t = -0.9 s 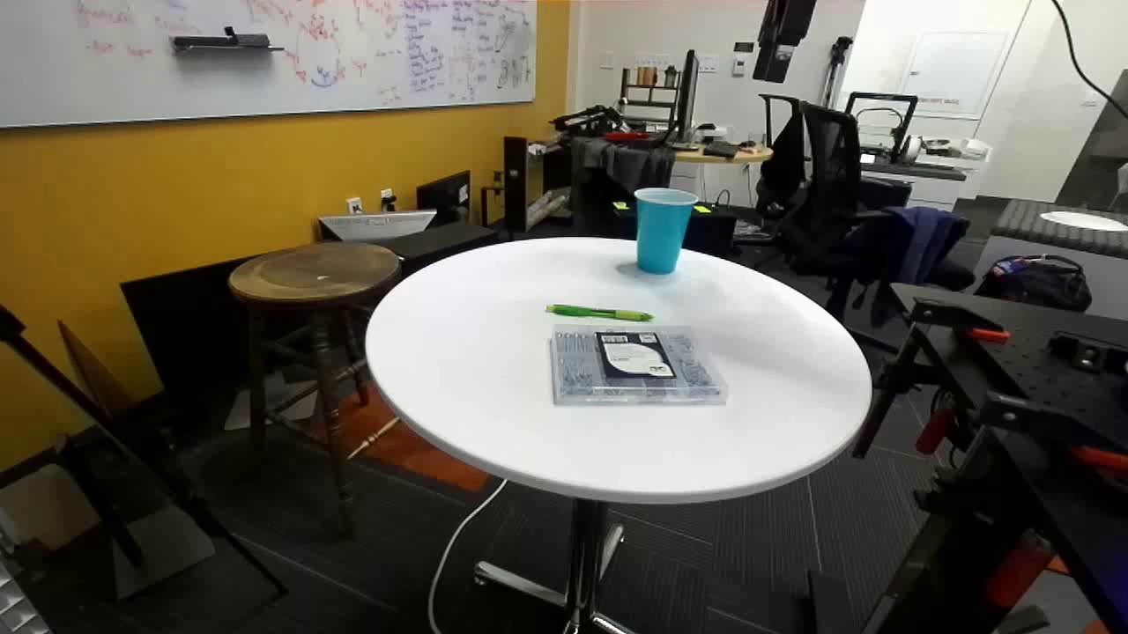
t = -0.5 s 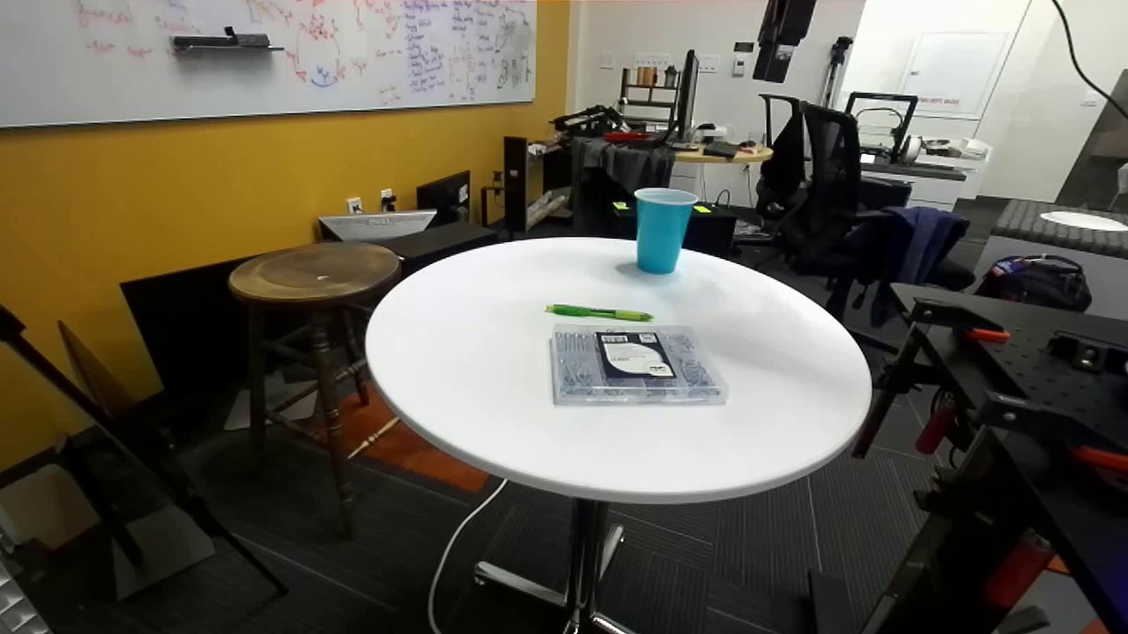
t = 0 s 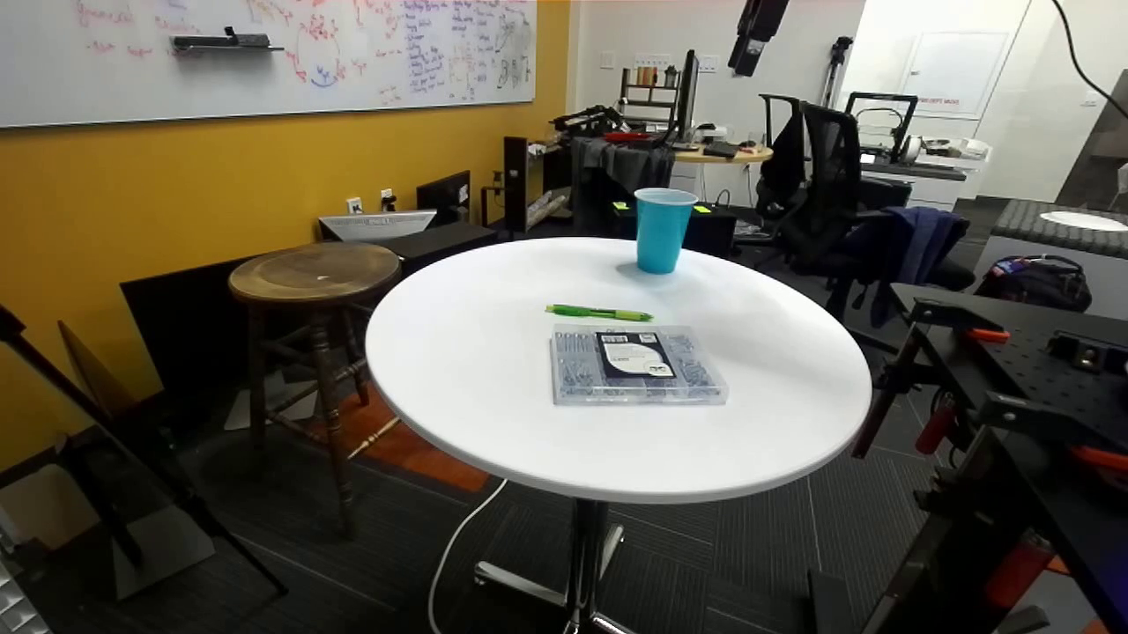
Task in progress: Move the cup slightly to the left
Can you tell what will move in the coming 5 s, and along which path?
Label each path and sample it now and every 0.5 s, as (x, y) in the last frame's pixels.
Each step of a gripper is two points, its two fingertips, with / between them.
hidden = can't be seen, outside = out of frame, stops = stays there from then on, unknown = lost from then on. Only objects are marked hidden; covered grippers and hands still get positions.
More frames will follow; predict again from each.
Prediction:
teal plastic cup: (663, 229) (663, 229) (663, 229) (663, 229) (663, 229) (663, 229) (663, 229) (657, 226) (650, 225) (629, 194) (594, 167)
gripper: (734, 68)/(742, 75) (708, 104)/(715, 116) (694, 140)/(705, 152) (665, 162)/(678, 176) (660, 188)/(676, 199) (669, 200)/(688, 210) (666, 212)/(683, 223) (663, 221)/(669, 225) (660, 217)/(661, 218) (636, 186)/(637, 187) (598, 159)/(599, 160)

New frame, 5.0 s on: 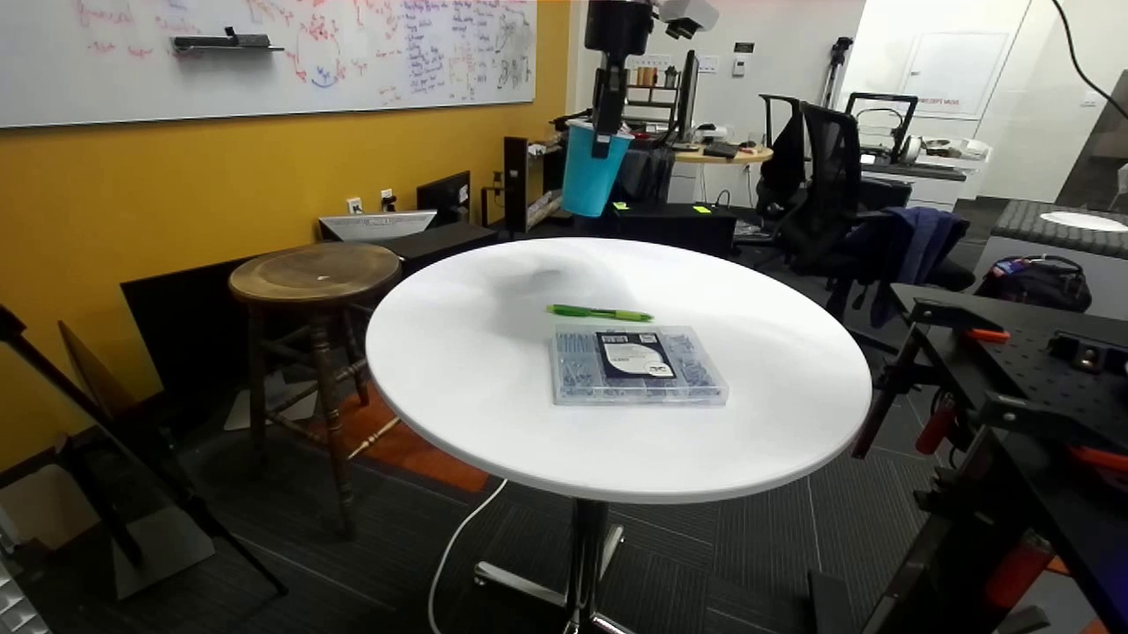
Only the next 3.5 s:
teal plastic cup: (594, 167) (559, 176) (532, 202) (519, 238) (515, 250) stops
gripper: (598, 159)/(599, 160) (565, 170)/(565, 171) (540, 199)/(541, 201) (527, 238)/(528, 239) (521, 250)/(529, 262) (512, 225)/(533, 258) (511, 172)/(534, 212) (514, 94)/(534, 135)

